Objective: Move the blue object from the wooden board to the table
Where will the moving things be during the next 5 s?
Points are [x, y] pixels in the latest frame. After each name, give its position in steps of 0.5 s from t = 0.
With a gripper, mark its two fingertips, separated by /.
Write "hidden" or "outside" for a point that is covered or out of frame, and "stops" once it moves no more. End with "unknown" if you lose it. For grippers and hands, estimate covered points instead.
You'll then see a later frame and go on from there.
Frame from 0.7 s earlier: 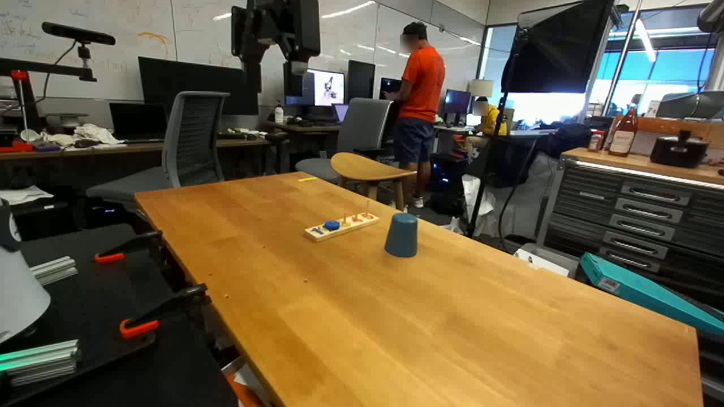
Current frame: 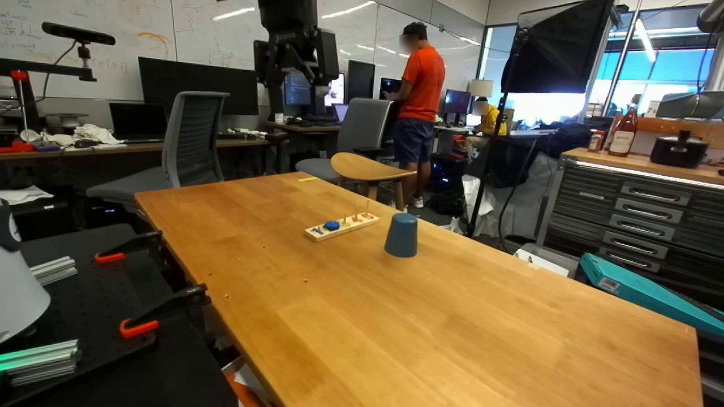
blue disc: [331, 225] [331, 225] [331, 225] [331, 225] [331, 225] [331, 225] [331, 225] [331, 225] [331, 225] [336, 219] [347, 215]
gripper: [318, 116]/[279, 115] [338, 161]/[305, 158] [359, 192]/[329, 186] [340, 190]/[313, 184] [339, 201]/[313, 194] [339, 219]/[313, 212] [344, 224]/[319, 216] [347, 224]/[327, 217] [341, 226]/[331, 222] [343, 222]/[333, 218] [357, 212]/[347, 208]

